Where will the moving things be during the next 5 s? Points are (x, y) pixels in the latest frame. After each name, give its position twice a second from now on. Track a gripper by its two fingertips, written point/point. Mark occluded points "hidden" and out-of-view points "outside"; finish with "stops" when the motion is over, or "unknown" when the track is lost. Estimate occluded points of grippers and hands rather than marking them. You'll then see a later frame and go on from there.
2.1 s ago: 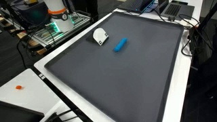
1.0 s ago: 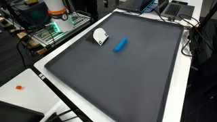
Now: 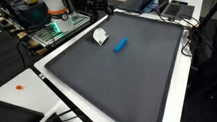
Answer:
white dough cutter: (100, 36) (100, 36) (100, 36) (100, 36) (100, 36) (101, 36) (101, 36) (102, 35) (104, 34) (110, 29) (121, 24)
gripper: (94, 19)/(107, 20) (94, 21)/(106, 24) (95, 25)/(106, 27) (94, 28)/(106, 30) (95, 31)/(107, 32) (97, 33)/(108, 34) (100, 34)/(107, 35) (103, 35)/(104, 36) (105, 35)/(105, 35) (110, 29)/(110, 29) (120, 24)/(121, 24)

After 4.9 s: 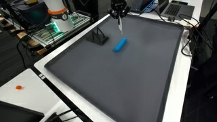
white dough cutter: (120, 24) (123, 27) (125, 30) (126, 32) (127, 34) (127, 35) (127, 36) (126, 36) (125, 35) (125, 34) (127, 32)
gripper: (119, 24)/(120, 24) (126, 28)/(126, 28) (125, 32)/(125, 31) (125, 33)/(125, 33) (126, 35)/(126, 35) (126, 37)/(127, 36) (126, 38)/(126, 37) (124, 37)/(124, 37) (123, 36)/(123, 36) (124, 34)/(124, 34) (126, 33)/(126, 32)

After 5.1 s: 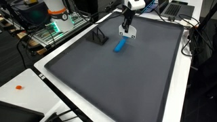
white dough cutter: (127, 32) (127, 33) (125, 35) (124, 36) (124, 37) (123, 38) (122, 38) (122, 36) (125, 35) (127, 34) (126, 36)
gripper: (126, 32)/(126, 32) (126, 34)/(126, 34) (124, 36)/(124, 36) (123, 37)/(123, 37) (123, 38)/(123, 38) (122, 39)/(122, 39) (121, 39)/(121, 38) (121, 37)/(121, 37) (123, 36)/(123, 36) (126, 35)/(126, 35) (124, 38)/(124, 37)

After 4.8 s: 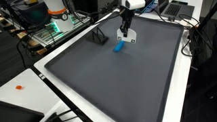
white dough cutter: (127, 36) (124, 38) (122, 39) (121, 40) (121, 40) (122, 40) (122, 40) (122, 39) (125, 37) (124, 38) (122, 40)
gripper: (125, 37)/(125, 36) (122, 39)/(123, 38) (121, 40)/(122, 39) (120, 41)/(121, 40) (120, 41)/(120, 41) (120, 40)/(121, 40) (121, 40)/(121, 40) (121, 39)/(122, 39) (123, 38)/(124, 37) (124, 38)/(124, 38) (120, 40)/(121, 40)

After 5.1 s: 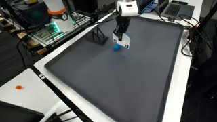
white dough cutter: (121, 40) (120, 42) (119, 42) (119, 43) (119, 43) (119, 42) (120, 42) (118, 39) (114, 32) (110, 25) (105, 25)
gripper: (120, 41)/(120, 40) (119, 42)/(119, 42) (118, 43)/(118, 43) (117, 43)/(118, 43) (118, 43)/(118, 42) (118, 43)/(118, 42) (118, 43)/(118, 42) (118, 41)/(118, 41) (117, 32)/(118, 32) (111, 25)/(112, 25) (104, 23)/(105, 23)

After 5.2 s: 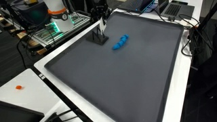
white dough cutter: (103, 25) (104, 29) (102, 34) (102, 35) (103, 35) (103, 35) (102, 35) stops
gripper: (104, 24)/(104, 25) (105, 29)/(106, 29) (104, 33)/(104, 33) (104, 34)/(104, 35) (104, 35)/(104, 35) (104, 35)/(105, 35) (104, 35)/(105, 35) (101, 34)/(107, 35) (97, 28)/(109, 30) (96, 22)/(109, 23) (98, 21)/(113, 18)

